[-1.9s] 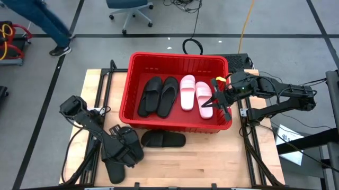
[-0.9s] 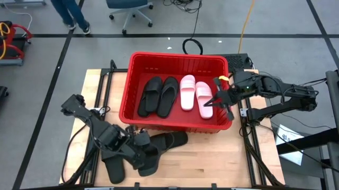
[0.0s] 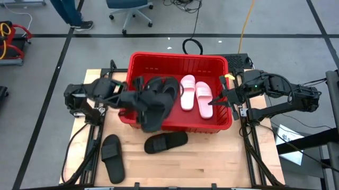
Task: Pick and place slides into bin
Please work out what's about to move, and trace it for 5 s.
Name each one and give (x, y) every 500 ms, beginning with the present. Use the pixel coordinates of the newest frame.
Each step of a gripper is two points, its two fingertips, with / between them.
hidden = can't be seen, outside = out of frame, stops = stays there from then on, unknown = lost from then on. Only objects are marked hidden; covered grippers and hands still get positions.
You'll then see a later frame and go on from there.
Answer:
black slide sandal: (157, 112) (164, 92) (168, 94) stops
left gripper: (164, 104)/(164, 106) (169, 84)/(169, 87) (171, 87)/(172, 89) (170, 88)/(171, 90) (169, 89)/(169, 91) (169, 89)/(169, 91) (168, 86)/(170, 90) (167, 85)/(171, 92) (171, 81)/(175, 87) (173, 79)/(176, 84) (161, 79)/(164, 87)

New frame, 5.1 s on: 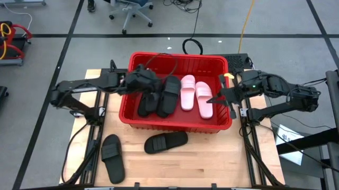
left gripper: (158, 79)/(160, 87) (148, 94)/(150, 102) (143, 108)/(143, 118) (138, 120)/(138, 129) (134, 131)/(134, 139) (130, 141)/(128, 149) stops
right gripper: (206, 101)/(207, 103) (204, 116)/(205, 117) (208, 142)/(209, 144) (203, 157)/(204, 158) (195, 168)/(195, 170) (184, 163)/(185, 165) (193, 171)/(193, 173) (193, 158)/(193, 160) (192, 158)/(192, 159) (191, 161)/(192, 163) (191, 165)/(191, 167)

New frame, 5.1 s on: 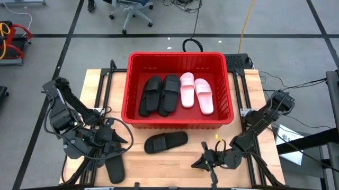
black slide sandal: (166, 142) (166, 142) (166, 142) (166, 142) (166, 142) (166, 142) (166, 144) (171, 147) (180, 140) (201, 103) (205, 90)
right gripper: (191, 166)/(191, 167) (178, 166)/(178, 168) (171, 162)/(171, 163) (167, 153)/(167, 155) (166, 149)/(166, 151) (167, 143)/(164, 150) (166, 146)/(166, 148) (172, 149)/(172, 151) (184, 144)/(184, 146) (204, 111)/(203, 112) (207, 98)/(205, 99)

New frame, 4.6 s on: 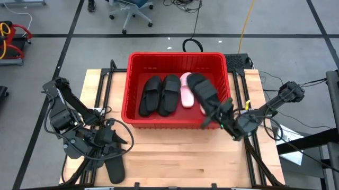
black slide sandal: (206, 94) (205, 89) (204, 85) (203, 83) (202, 83) (203, 85) stops
right gripper: (209, 102)/(207, 104) (206, 97)/(204, 98) (203, 91)/(202, 92) (202, 88)/(200, 89) (201, 88)/(200, 88) (203, 88)/(201, 89) (205, 88)/(202, 89) (206, 87)/(200, 89) (206, 87)/(198, 89) stops

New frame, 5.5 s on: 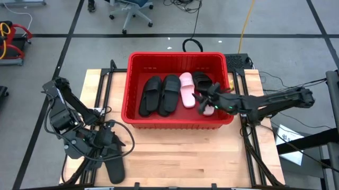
black slide sandal: (113, 158) (113, 158) (113, 158) (113, 158) (113, 158) (113, 158) (113, 158) (113, 157) (115, 161) (117, 164) (125, 161)
left gripper: (126, 146)/(123, 153) (116, 146)/(117, 154) (113, 155)/(113, 167) (112, 155)/(112, 168) (113, 155)/(113, 167) (113, 155)/(114, 167) (113, 156)/(114, 163) (113, 157)/(114, 159) (115, 157)/(116, 159) (118, 155)/(119, 157) (128, 145)/(129, 147)
right gripper: (197, 88)/(192, 94) (200, 106)/(199, 113) (201, 110)/(200, 116) (201, 110)/(200, 117) (201, 110)/(200, 117) (201, 110)/(200, 117) (201, 110)/(200, 117) (201, 110)/(200, 117) (201, 110)/(200, 117) (201, 109)/(200, 116) (204, 107)/(203, 114)

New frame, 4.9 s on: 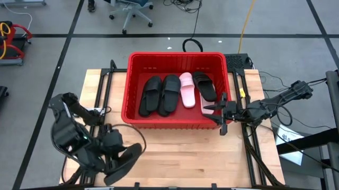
black slide sandal: (123, 164) (133, 146) (158, 120) (182, 94) (192, 90) (191, 90) (190, 91) (189, 91) (189, 93) (189, 94) (190, 96)
left gripper: (126, 148)/(127, 150) (137, 130)/(137, 132) (163, 107)/(163, 109) (190, 84)/(190, 86) (197, 83)/(198, 85) (195, 83)/(196, 85) (194, 84)/(194, 86) (193, 83)/(194, 88) (192, 83)/(194, 90) (193, 81)/(195, 88) (195, 77)/(197, 85)
right gripper: (203, 107)/(202, 115) (204, 106)/(203, 113) (213, 101)/(212, 108) (221, 95)/(221, 102) (222, 94)/(223, 101) stops

